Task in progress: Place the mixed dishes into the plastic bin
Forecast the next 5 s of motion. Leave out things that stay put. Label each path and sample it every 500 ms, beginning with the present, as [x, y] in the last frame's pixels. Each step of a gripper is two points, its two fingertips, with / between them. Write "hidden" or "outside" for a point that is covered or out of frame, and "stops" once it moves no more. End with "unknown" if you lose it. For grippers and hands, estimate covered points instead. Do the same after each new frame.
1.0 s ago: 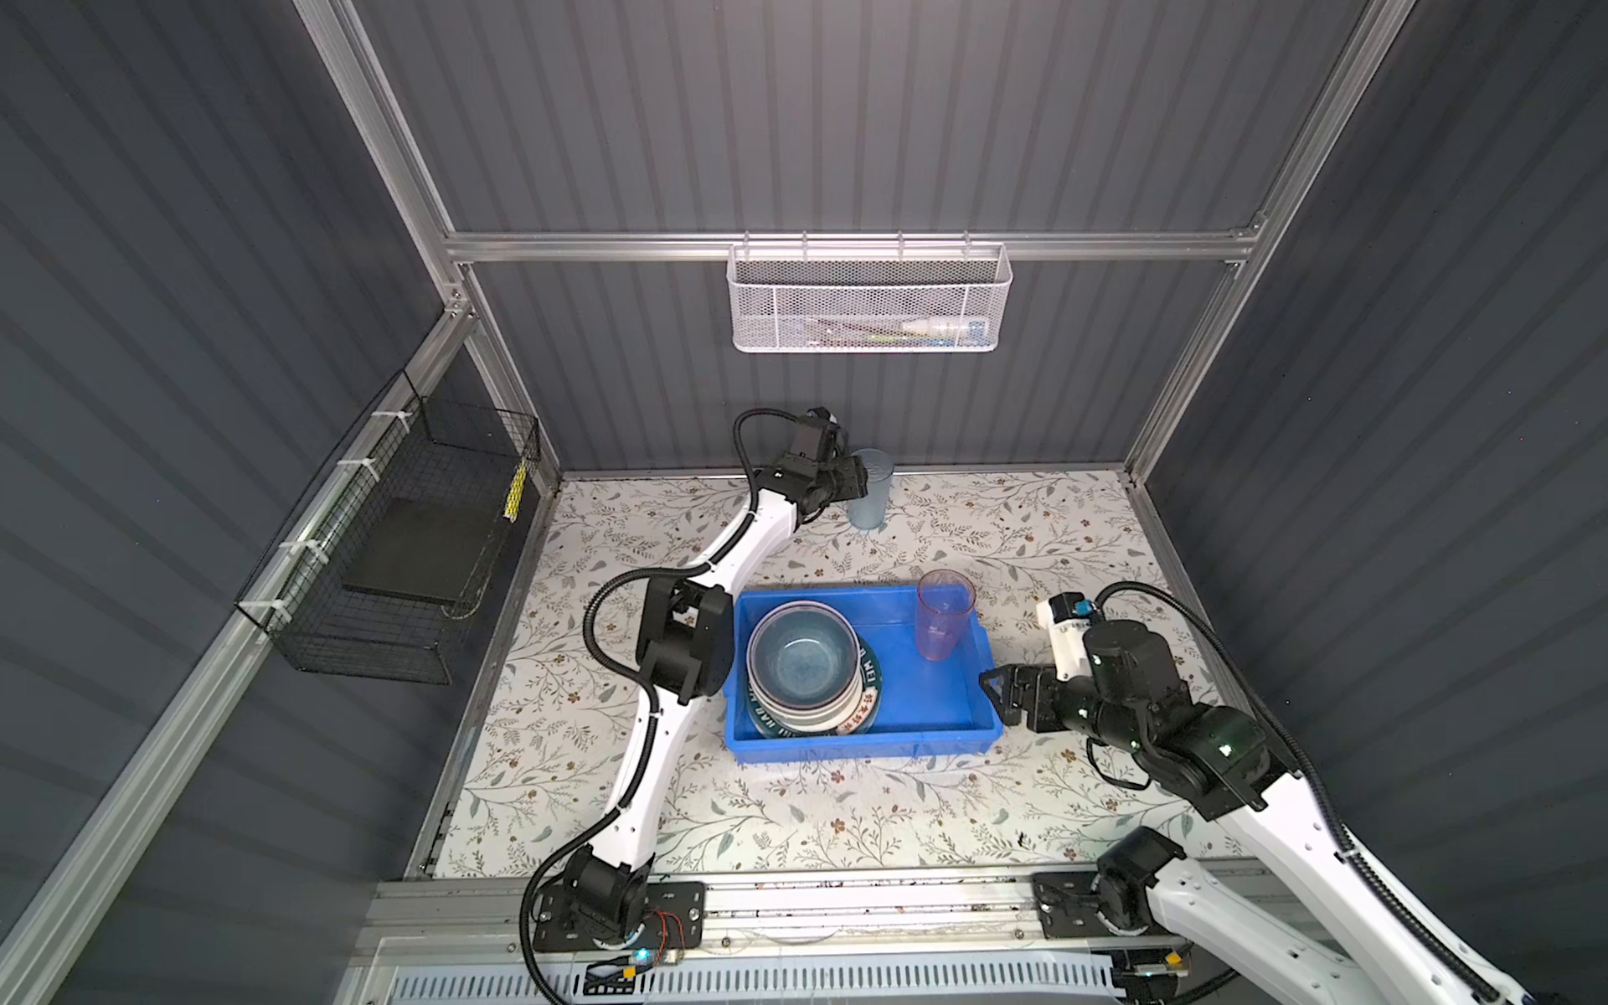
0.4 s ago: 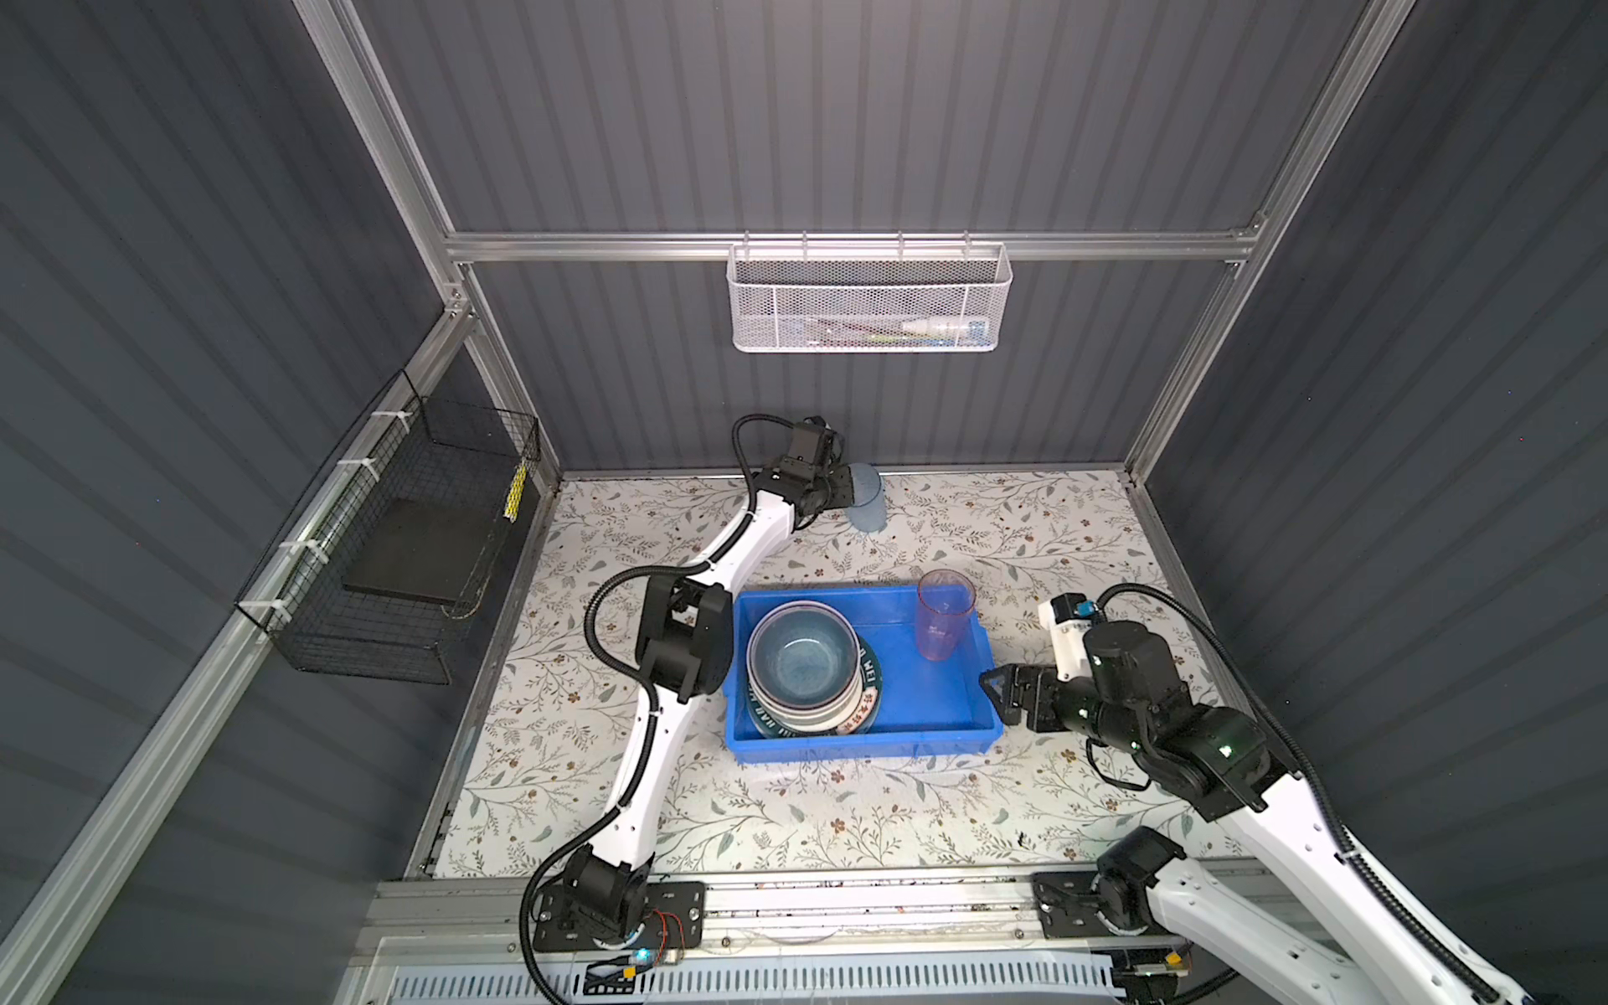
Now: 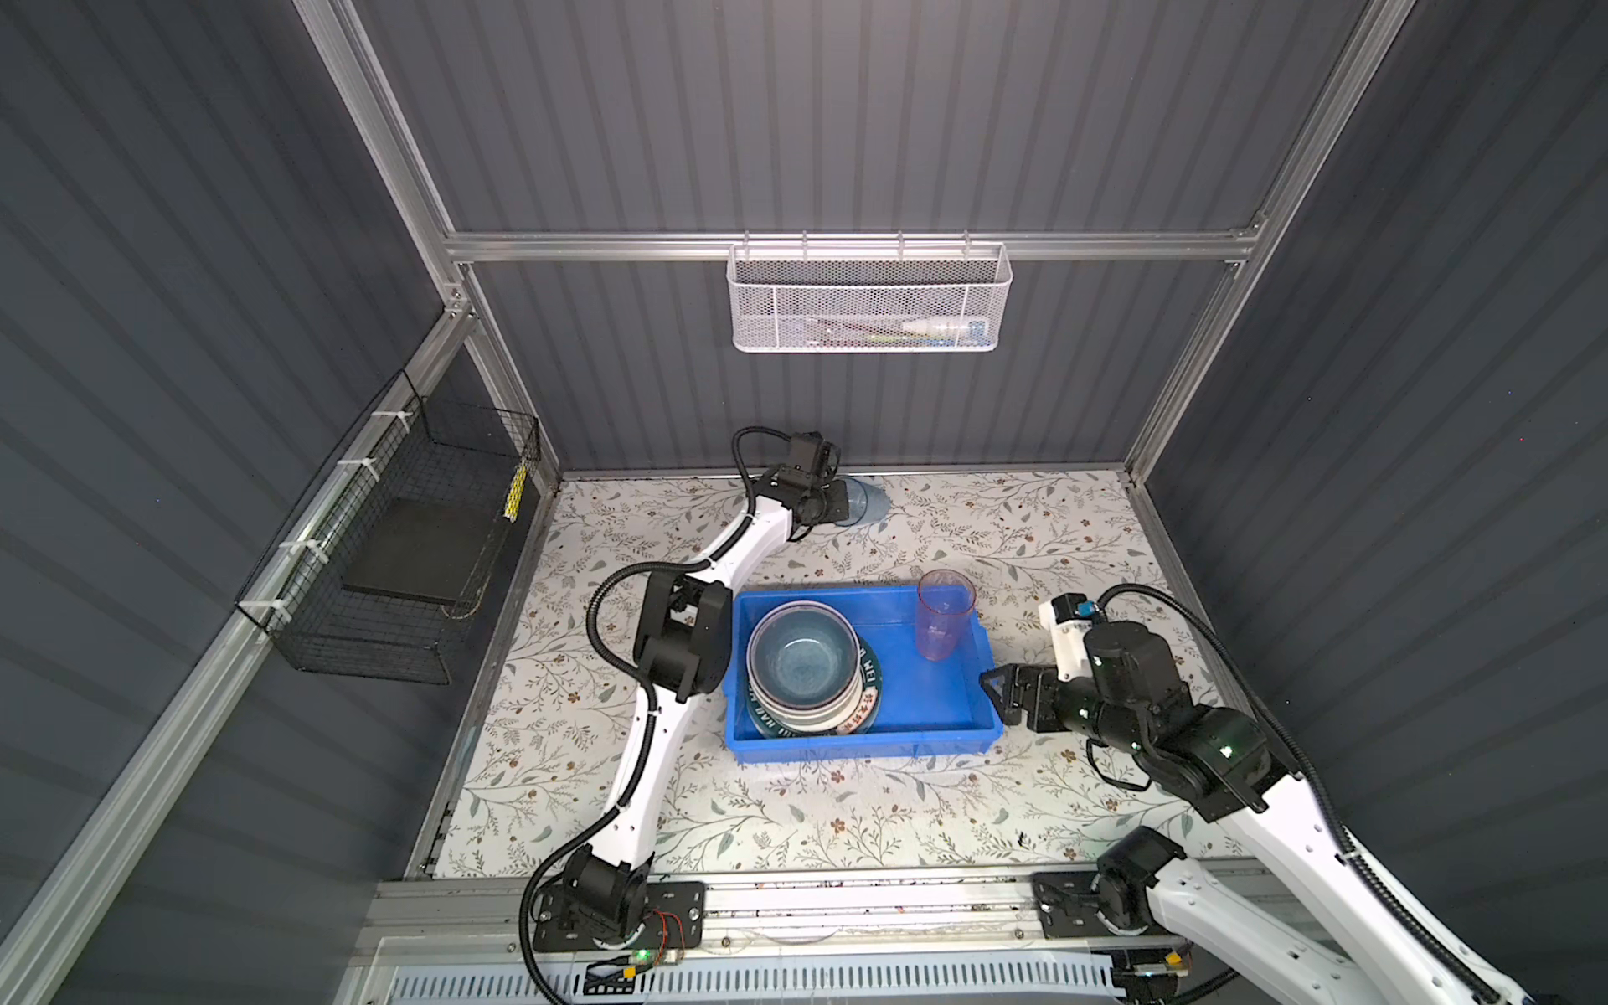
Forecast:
translucent blue cup: [859, 502] [862, 475] [827, 528] [813, 561] [803, 577] [798, 584] [791, 591] [794, 600] [817, 623] [881, 647] [945, 671]
robot's left gripper: [832, 502]/[835, 501] [829, 476]/[832, 476] [798, 526]/[802, 526] [769, 564]/[773, 564] [761, 581]/[766, 581] [760, 581]/[764, 581] [756, 589]/[760, 589] [760, 582]/[771, 582] [769, 584]/[797, 587] [699, 596]/[774, 606] [671, 614]/[743, 618]
robot's right gripper: [982, 679]/[1034, 679] [984, 679]/[1032, 678] [944, 623]/[982, 616] [860, 599]/[883, 591] [809, 586]/[832, 577] [788, 566]/[809, 558] [796, 575]/[805, 571] [814, 576]/[820, 573] [844, 588]/[847, 586] [918, 604]/[921, 602] [983, 653]/[986, 653]

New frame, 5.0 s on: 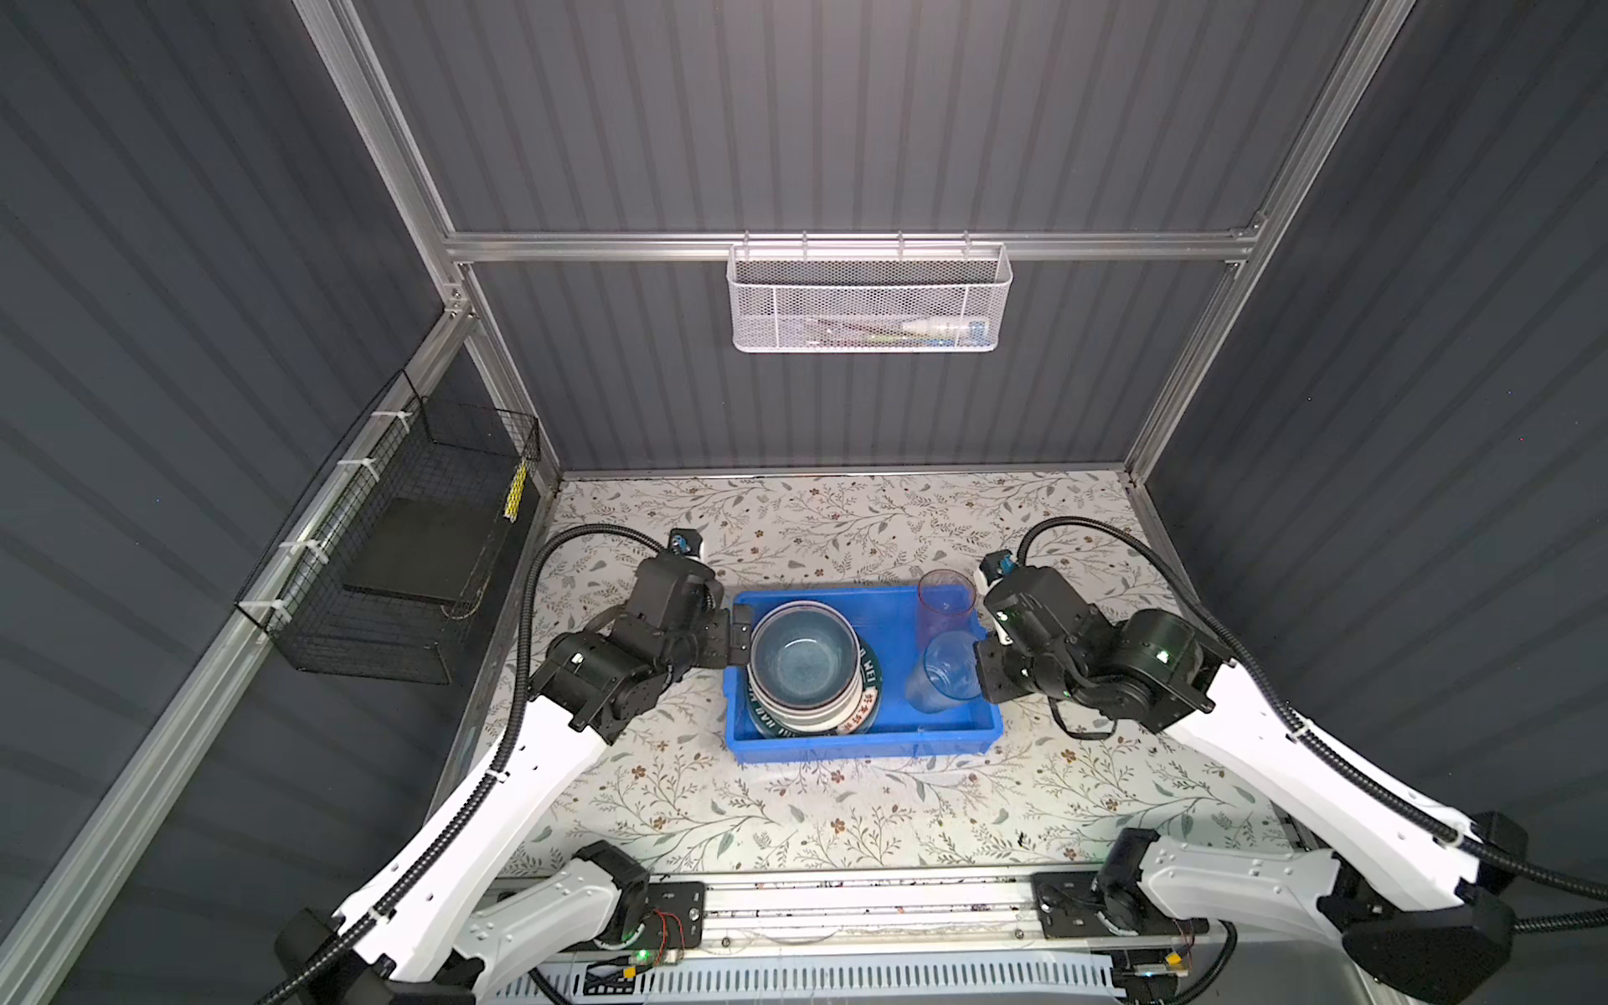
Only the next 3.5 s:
robot's left gripper: [671, 614]/[743, 618] [653, 621]/[725, 622] [648, 625]/[720, 626] [646, 625]/[718, 626] [637, 605]/[707, 604] [597, 617]/[661, 606] [613, 626]/[673, 619] [623, 617]/[681, 611]
robot's right gripper: [983, 653]/[986, 653] [1001, 677]/[1004, 677] [991, 685]/[994, 684] [978, 689]/[1007, 683] [983, 638]/[1053, 631] [1062, 585]/[1134, 597] [1065, 612]/[1130, 628] [1052, 603]/[1115, 614]

